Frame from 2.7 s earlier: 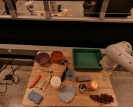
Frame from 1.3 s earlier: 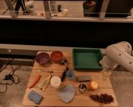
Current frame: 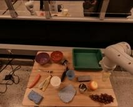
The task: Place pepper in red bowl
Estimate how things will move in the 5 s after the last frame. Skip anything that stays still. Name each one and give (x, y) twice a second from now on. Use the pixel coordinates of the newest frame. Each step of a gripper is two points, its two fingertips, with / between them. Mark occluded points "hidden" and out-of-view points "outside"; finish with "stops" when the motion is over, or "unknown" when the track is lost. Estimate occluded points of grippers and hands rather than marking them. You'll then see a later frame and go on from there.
robot's right gripper: (104, 79)/(99, 64) (93, 83)/(87, 68) (80, 88)/(74, 73) (70, 94)/(62, 79) (70, 94)/(63, 79) (61, 96)/(53, 81) (44, 96)/(35, 83) (42, 97)/(33, 83) (43, 96)/(35, 83) (35, 92)/(27, 80) (34, 88)/(25, 78)

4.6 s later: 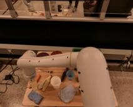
robot's right gripper: (34, 90)/(26, 79) (33, 89)/(25, 79) (32, 89)/(22, 80) (32, 86)/(22, 77) (35, 85)/(26, 76) (35, 85)/(26, 76) (35, 85)/(26, 77) (39, 83)/(31, 75) (40, 85)/(32, 76) stops

